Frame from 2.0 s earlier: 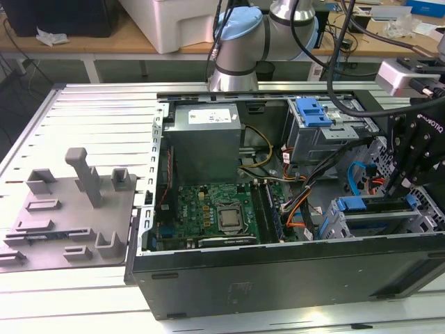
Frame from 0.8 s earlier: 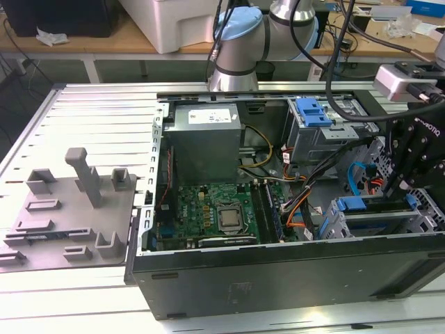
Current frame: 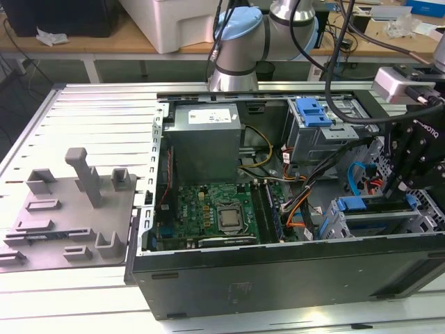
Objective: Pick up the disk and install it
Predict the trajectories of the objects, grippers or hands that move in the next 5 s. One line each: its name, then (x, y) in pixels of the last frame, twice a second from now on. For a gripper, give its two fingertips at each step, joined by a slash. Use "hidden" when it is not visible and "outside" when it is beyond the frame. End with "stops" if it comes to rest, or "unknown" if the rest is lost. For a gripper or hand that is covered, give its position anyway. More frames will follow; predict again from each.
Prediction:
gripper: (392, 192)/(395, 196) (391, 192)/(394, 196) (391, 192)/(393, 196) (390, 192)/(393, 196) (390, 192)/(393, 196) (390, 192)/(393, 196) (388, 184)/(400, 199) (387, 180)/(400, 198) (387, 175)/(400, 192) (387, 170)/(400, 186) (386, 165)/(399, 182)

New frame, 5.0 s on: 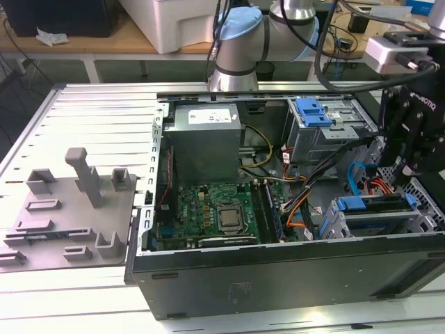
gripper: (386, 165)/(399, 182) (386, 155)/(399, 171) (384, 152)/(397, 167) (383, 152)/(396, 167) (383, 152)/(396, 167) (383, 152)/(395, 168) (382, 153)/(394, 169) (381, 153)/(394, 167) (380, 154)/(393, 168) (379, 156)/(393, 169) (376, 157)/(389, 170)

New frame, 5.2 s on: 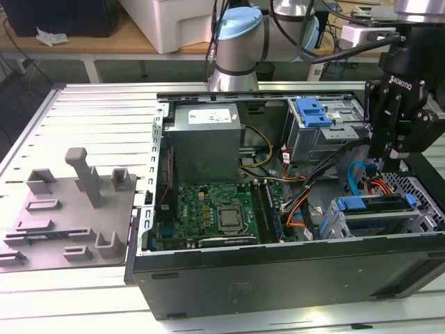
gripper: (374, 157)/(387, 170) (371, 159)/(384, 172) (370, 160)/(383, 173) (371, 163)/(384, 176) (370, 164)/(382, 178) (372, 171)/(377, 176) (371, 173)/(376, 178) stops

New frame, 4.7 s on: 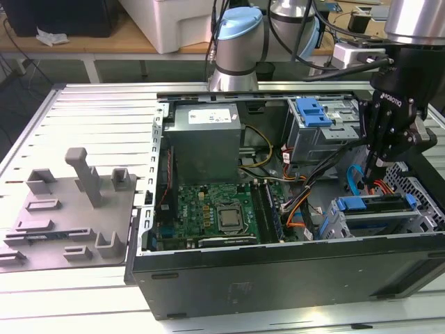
gripper: (372, 174)/(375, 176) (372, 173)/(374, 176) (373, 174)/(375, 177) (374, 175)/(377, 178) (374, 175)/(376, 177) (376, 175)/(378, 178) (378, 176)/(380, 179) (381, 179)/(383, 182) stops

